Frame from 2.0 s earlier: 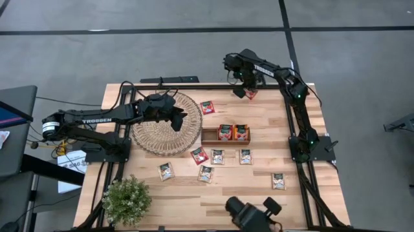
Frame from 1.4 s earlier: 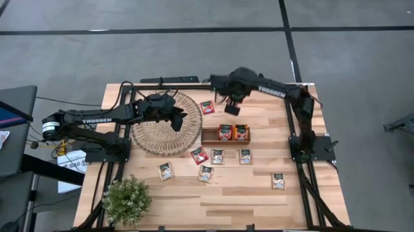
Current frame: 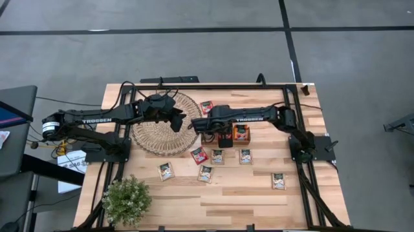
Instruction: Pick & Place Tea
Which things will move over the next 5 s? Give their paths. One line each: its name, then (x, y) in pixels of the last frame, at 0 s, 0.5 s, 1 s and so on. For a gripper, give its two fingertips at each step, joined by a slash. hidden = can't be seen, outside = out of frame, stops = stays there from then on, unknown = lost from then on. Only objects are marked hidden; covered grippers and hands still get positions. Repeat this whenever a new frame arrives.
robot's left gripper: (183, 111)/(186, 114) (183, 111)/(186, 115) (183, 111)/(186, 115) (184, 110)/(187, 114) (194, 116)/(196, 121) (206, 107)/(208, 112) (206, 96)/(209, 100) (206, 98)/(209, 102) (203, 97)/(206, 100) (204, 98)/(207, 102) (204, 101)/(207, 103)
robot's right gripper: (227, 128)/(227, 128) (228, 129)/(228, 129) (228, 130)/(228, 129) (228, 123)/(228, 118) (240, 98)/(242, 93) (250, 96)/(253, 92) (253, 97)/(255, 93) (255, 99)/(256, 95) stops

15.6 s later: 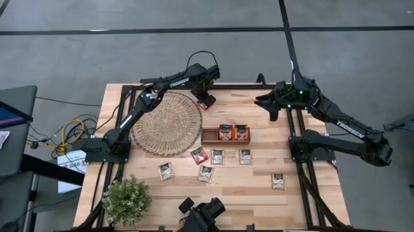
red tea bag: (205, 103) (205, 103) (205, 102) (204, 101) (202, 99) (200, 99) (200, 99) (200, 99) stops
robot's left gripper: (199, 99)/(201, 101) (200, 99)/(203, 101) (201, 99)/(203, 101) (199, 98)/(202, 100) (198, 95)/(201, 97) (196, 96)/(199, 98) (195, 93)/(198, 95) (194, 94)/(197, 97) (194, 95)/(197, 97) (196, 95)/(196, 95) (197, 90)/(197, 90)

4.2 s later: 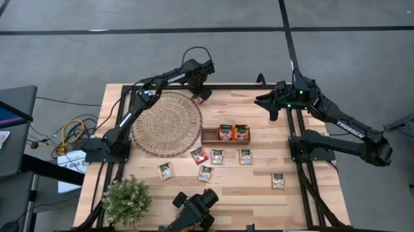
red tea bag: (199, 99) (200, 98) (199, 94) (209, 101) (220, 107) (224, 111) (225, 113) (226, 115) (227, 113) (228, 112) (229, 117)
robot's left gripper: (195, 96)/(196, 97) (197, 94)/(197, 94) (198, 90)/(198, 90) (206, 92)/(206, 92) (218, 99)/(218, 99) (221, 110)/(221, 110) (224, 110)/(224, 110) (227, 108)/(227, 108) (230, 107)/(230, 107) stops
robot's right gripper: (254, 101)/(255, 98) (254, 101)/(255, 98) (254, 101)/(255, 98) (251, 101)/(253, 97) (237, 102)/(239, 96) (232, 99)/(234, 92) (231, 107)/(233, 99) (231, 110)/(232, 103) (230, 111)/(231, 105) (230, 110)/(230, 109) (231, 112)/(231, 112)

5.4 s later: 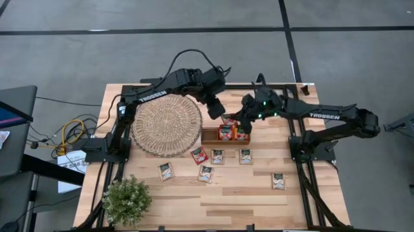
red tea bag: (230, 121) (228, 128) (226, 132) stops
robot's left gripper: (216, 101)/(219, 105) (222, 100)/(224, 104) (219, 107)/(221, 111) (205, 109)/(207, 113) (197, 113)/(199, 117) (198, 115)/(199, 119) (198, 116)/(199, 119) (198, 116)/(199, 120) (194, 132)/(194, 135) (191, 137)/(191, 139) (192, 144)/(194, 147)
robot's right gripper: (230, 117)/(230, 117) (231, 124)/(231, 124) (226, 130)/(226, 130) (226, 129)/(226, 129) (226, 129)/(226, 129) (226, 129)/(227, 128) (226, 130)/(228, 127) (226, 128)/(228, 125) (231, 128)/(233, 124) (257, 118)/(259, 115) (264, 125)/(265, 122)

